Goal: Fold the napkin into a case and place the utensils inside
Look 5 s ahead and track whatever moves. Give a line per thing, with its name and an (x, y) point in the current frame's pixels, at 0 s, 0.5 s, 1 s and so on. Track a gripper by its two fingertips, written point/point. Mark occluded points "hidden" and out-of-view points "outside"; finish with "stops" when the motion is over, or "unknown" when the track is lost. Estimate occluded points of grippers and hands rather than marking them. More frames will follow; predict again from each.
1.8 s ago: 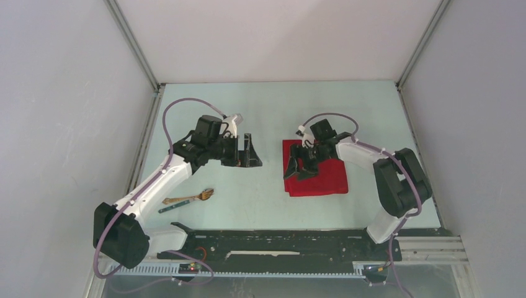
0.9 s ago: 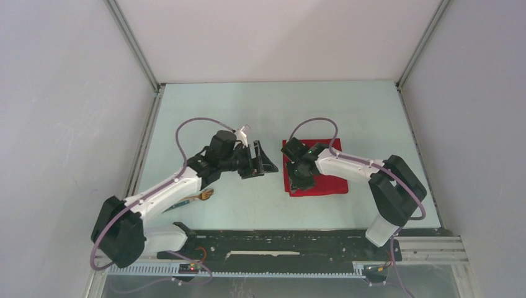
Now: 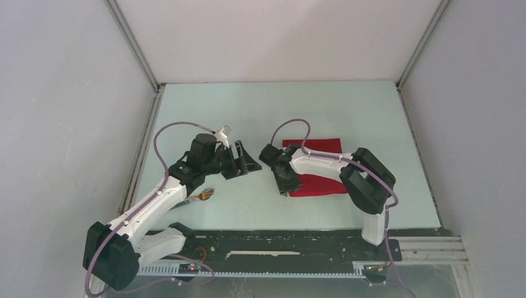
robot's left gripper: (247, 172)/(260, 167) (247, 172)/(260, 167) (247, 172)/(260, 167) (246, 174)/(259, 169) (248, 175)/(262, 170) (297, 177)/(301, 175) (297, 180)/(298, 179) (293, 184)/(294, 183) (289, 181)/(293, 179) (296, 142)/(299, 140) (291, 143)/(294, 141)
robot's right gripper: (287, 194)/(293, 192) (291, 193)/(291, 193) (290, 188)/(290, 188) (288, 185)/(288, 185) (281, 181)/(293, 179) (326, 171)/(337, 180) (328, 176)/(337, 187) (332, 173)/(341, 188) (330, 154)/(343, 165) (315, 124)/(322, 136) (322, 127)/(327, 140)

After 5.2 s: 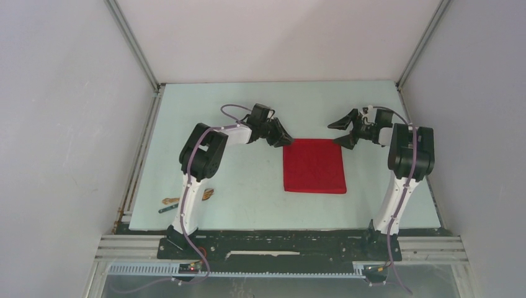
robot's left gripper: (290, 143)/(293, 141) (289, 141)/(295, 135) (280, 151)/(290, 144) (260, 171)/(272, 167) (259, 171)/(270, 167) (259, 171)/(270, 167) (259, 171)/(270, 167) (262, 168)/(275, 164) (267, 167)/(280, 163) (268, 169)/(281, 165) (265, 172)/(278, 169)
robot's right gripper: (330, 127)/(334, 140) (348, 127)/(359, 142) (327, 172)/(340, 186) (342, 185)/(351, 195) (341, 188)/(347, 194) (340, 188)/(343, 192) (337, 184)/(346, 194) (326, 170)/(341, 179) (319, 174)/(334, 183) (338, 167)/(349, 178) (337, 170)/(341, 175)

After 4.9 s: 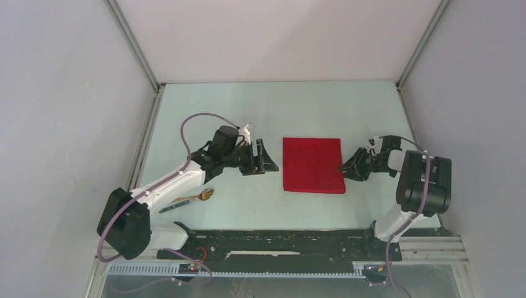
red napkin: (314, 165) (316, 164) (319, 150) (311, 144) (312, 144) (312, 145) (316, 150) (322, 158) stops
robot's left gripper: (265, 172)/(278, 169) (265, 173)/(278, 170) (265, 174)/(278, 171) (268, 158)/(281, 153) (271, 146)/(283, 143) (274, 150)/(280, 148) (284, 165)/(287, 163) (295, 188)/(307, 182) (315, 176)/(322, 173) (313, 184)/(320, 182) (311, 188)/(318, 185)
robot's right gripper: (337, 170)/(341, 175) (344, 170)/(344, 170) (345, 140)/(345, 140) (330, 120)/(342, 117) (319, 133)/(330, 136) (320, 140)/(331, 143) (327, 155)/(338, 160) (350, 160)/(361, 171) (360, 158)/(366, 166) (356, 162)/(361, 169) (355, 162)/(360, 168)

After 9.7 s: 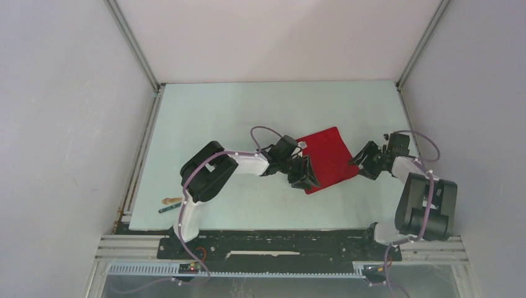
robot's left gripper: (312, 189)/(319, 186) (312, 189)/(319, 186) (312, 189)/(320, 186) (312, 189)/(320, 186) (312, 189)/(320, 186) (312, 189)/(320, 186) (309, 180)/(320, 175) (274, 175)/(285, 171) stops
robot's right gripper: (349, 163)/(358, 171) (345, 162)/(353, 171) (336, 156)/(343, 165) (335, 144)/(341, 153) (328, 152)/(334, 161) (323, 157)/(333, 163) (316, 154)/(326, 155) (314, 160)/(322, 160) (316, 163)/(324, 163) (319, 162)/(320, 162) (320, 158)/(320, 158)

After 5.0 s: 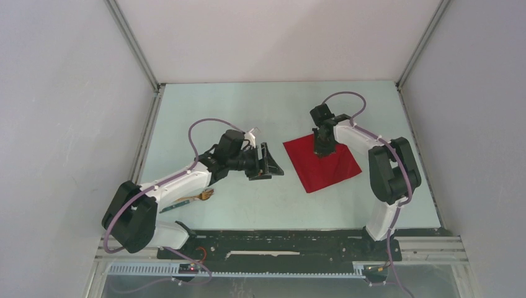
robot's left gripper: (272, 176)/(283, 172) (271, 177)/(283, 173) (270, 179)/(282, 175) (270, 179)/(281, 175) (270, 179)/(281, 174) (270, 179)/(281, 174) (270, 179)/(281, 174) (290, 158)/(295, 156) (305, 147)/(305, 147) (298, 151)/(298, 151) (299, 151)/(299, 151)
robot's right gripper: (321, 157)/(321, 157) (304, 151)/(304, 151) (295, 146)/(295, 146) (292, 145)/(292, 145) (289, 145)/(289, 145) (288, 146)/(288, 146) (284, 145)/(288, 146) (317, 143)/(323, 148) (310, 159)/(313, 162) (303, 163)/(305, 165) (300, 171)/(302, 173)

